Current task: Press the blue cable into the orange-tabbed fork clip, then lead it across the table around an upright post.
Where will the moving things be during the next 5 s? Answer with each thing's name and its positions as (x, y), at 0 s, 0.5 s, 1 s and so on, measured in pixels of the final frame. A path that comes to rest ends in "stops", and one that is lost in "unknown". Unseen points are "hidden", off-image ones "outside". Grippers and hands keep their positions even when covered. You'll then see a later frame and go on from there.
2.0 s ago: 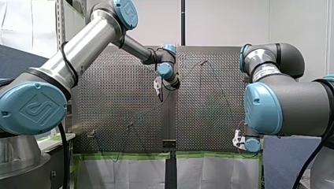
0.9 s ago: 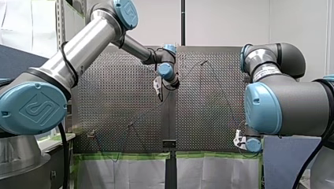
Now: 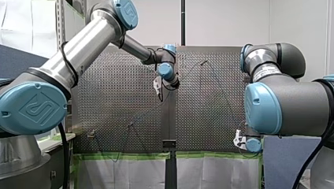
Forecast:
blue cable: (174, 99) (174, 99) (174, 99) (174, 99) (173, 108) (172, 116) (171, 124) (166, 144) (161, 163) (160, 167) (160, 167)

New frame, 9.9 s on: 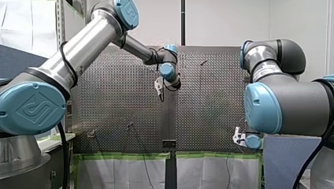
blue cable: (160, 166) (159, 166) (159, 165) (160, 160) (163, 155) (162, 159) (161, 160) stops
robot's left gripper: (178, 85) (178, 88) (180, 85) (179, 71) (181, 60) (186, 59) (192, 62) (198, 60) (194, 62) (190, 62) (189, 62)
robot's right gripper: (252, 141) (248, 147) (250, 147) (240, 131) (239, 117) (242, 127) (243, 142) stops

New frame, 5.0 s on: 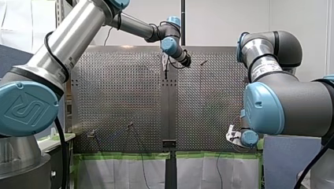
blue cable: (160, 162) (160, 162) (160, 162) (161, 158) (163, 155) (165, 151) (168, 146) (169, 141) (170, 134) (170, 127) (171, 122)
robot's left gripper: (189, 62) (189, 62) (190, 60) (193, 61) (194, 54) (196, 53) (196, 52) (193, 52) (193, 53) (196, 52) (200, 50)
robot's right gripper: (242, 143) (243, 142) (242, 141) (238, 131) (236, 124) (236, 110) (233, 95) (231, 81) (231, 64) (228, 47) (224, 36)

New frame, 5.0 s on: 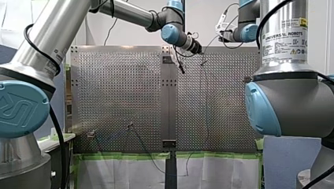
blue cable: (171, 122) (169, 122) (168, 122) (166, 121) (163, 119) (163, 115) (162, 113) (163, 115) (164, 118) (166, 123) (168, 120)
robot's left gripper: (200, 50) (202, 48) (198, 59) (191, 64) (189, 62) (190, 49) (185, 46) (186, 47) (187, 52) (190, 66) (190, 72)
robot's right gripper: (224, 36) (221, 36) (219, 36) (218, 37) (218, 38) (218, 38) (218, 35) (220, 44) (221, 55) (223, 67) (223, 83)

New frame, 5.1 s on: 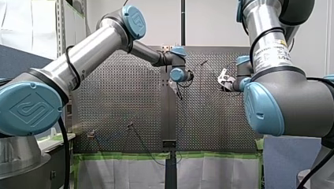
blue cable: (168, 120) (169, 116) (170, 113) (172, 110) (175, 109) stops
robot's left gripper: (191, 75) (190, 79) (190, 79) (189, 79) (189, 79) (189, 79) (191, 80) (192, 85) (189, 95) (186, 104) (184, 105)
robot's right gripper: (224, 86) (227, 100) (228, 116) (231, 132) (234, 148) (237, 161) stops

